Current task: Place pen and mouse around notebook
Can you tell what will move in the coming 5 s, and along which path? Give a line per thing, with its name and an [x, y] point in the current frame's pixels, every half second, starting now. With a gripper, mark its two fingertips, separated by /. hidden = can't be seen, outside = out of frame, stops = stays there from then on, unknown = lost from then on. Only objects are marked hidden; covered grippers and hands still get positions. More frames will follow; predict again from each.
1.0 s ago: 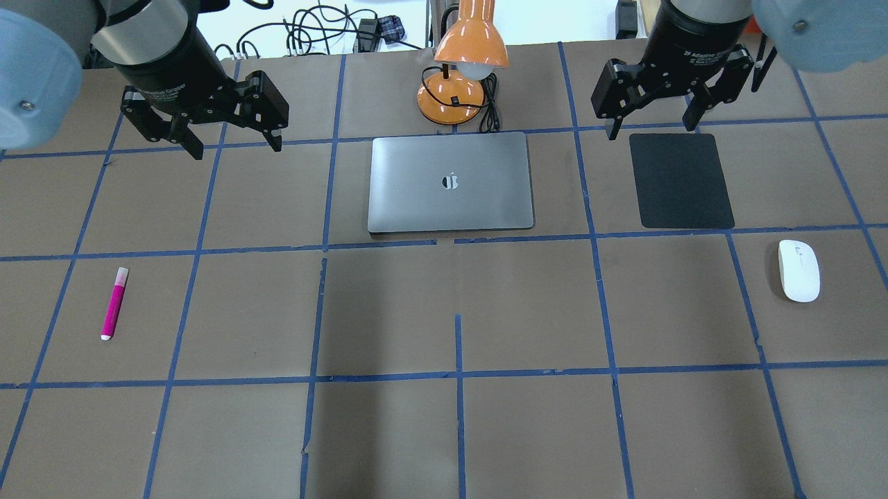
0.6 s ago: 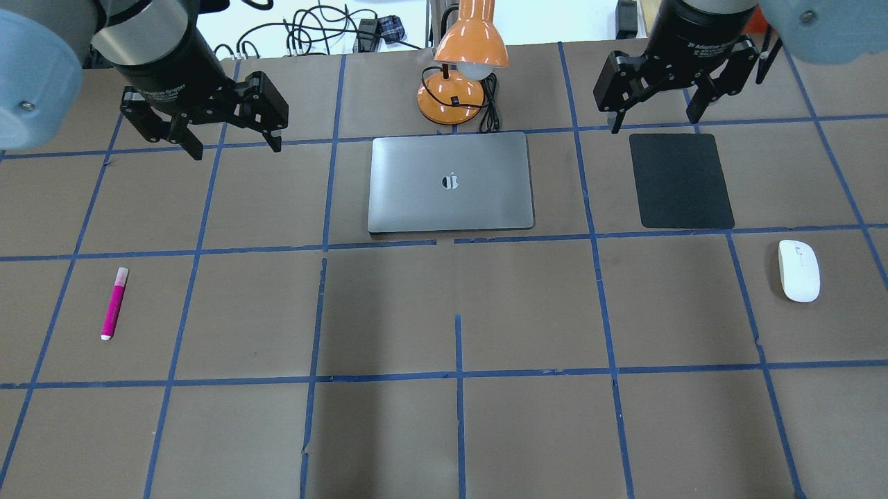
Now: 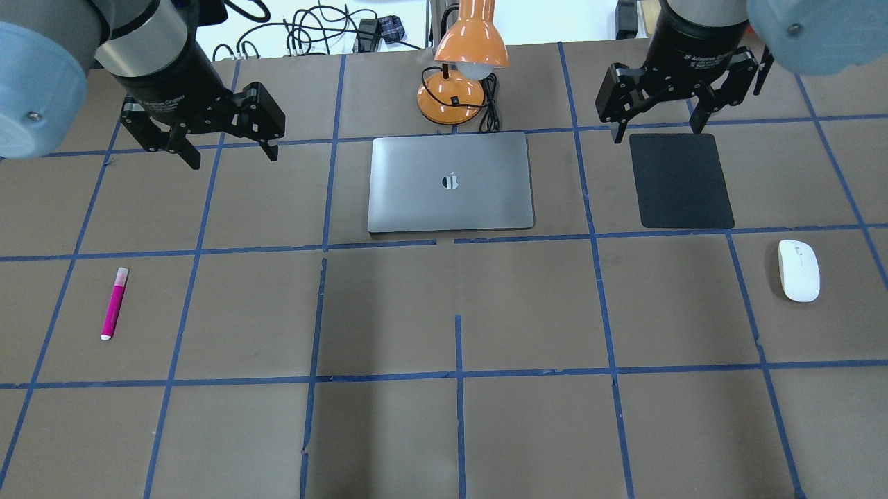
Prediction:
pink pen: [114, 304] [114, 304] [114, 304] [114, 304] [114, 304] [121, 304] [125, 291] [169, 243] [247, 222] [379, 228] [440, 262]
white computer mouse: [798, 270] [798, 270] [798, 270] [798, 270] [798, 270] [798, 270] [798, 269] [800, 258] [761, 203] [696, 179] [690, 182]
robot's left gripper: [198, 165]/[269, 156] [126, 196]/[188, 187] [94, 258]/[146, 253] [96, 292]/[142, 290] [108, 297]/[141, 296] [120, 297]/[128, 297] [117, 281]/[126, 279] [174, 235]/[183, 231] [271, 221]/[277, 214] [373, 230]/[377, 222] [432, 273]/[435, 266]
robot's right gripper: [617, 140]/[690, 133] [625, 157]/[696, 152] [708, 173]/[773, 165] [775, 236]/[831, 229] [779, 269]/[832, 266] [775, 273]/[827, 271] [772, 273]/[822, 271] [775, 255]/[810, 254] [714, 190]/[747, 187] [676, 184]/[707, 182] [669, 181]/[711, 177]

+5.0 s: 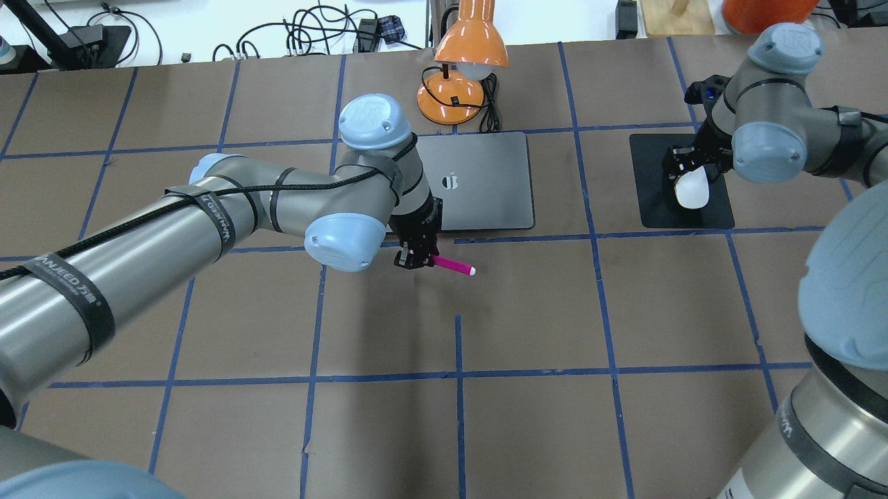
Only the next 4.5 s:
pink pen: [440, 262] [451, 281] stops
robot's left gripper: [432, 273]/[435, 266] [441, 288]/[443, 280] [447, 290]/[450, 273] [421, 278]/[443, 236] [348, 237]/[400, 210] [249, 192]/[314, 181] [223, 189]/[292, 181] [196, 187]/[269, 182] stops
robot's right gripper: [669, 181]/[711, 177] [658, 163]/[706, 159] [622, 157]/[677, 153] [600, 168]/[665, 165] [604, 166]/[674, 163] [619, 183]/[694, 180] [624, 168]/[700, 167] [618, 154]/[692, 154] stops

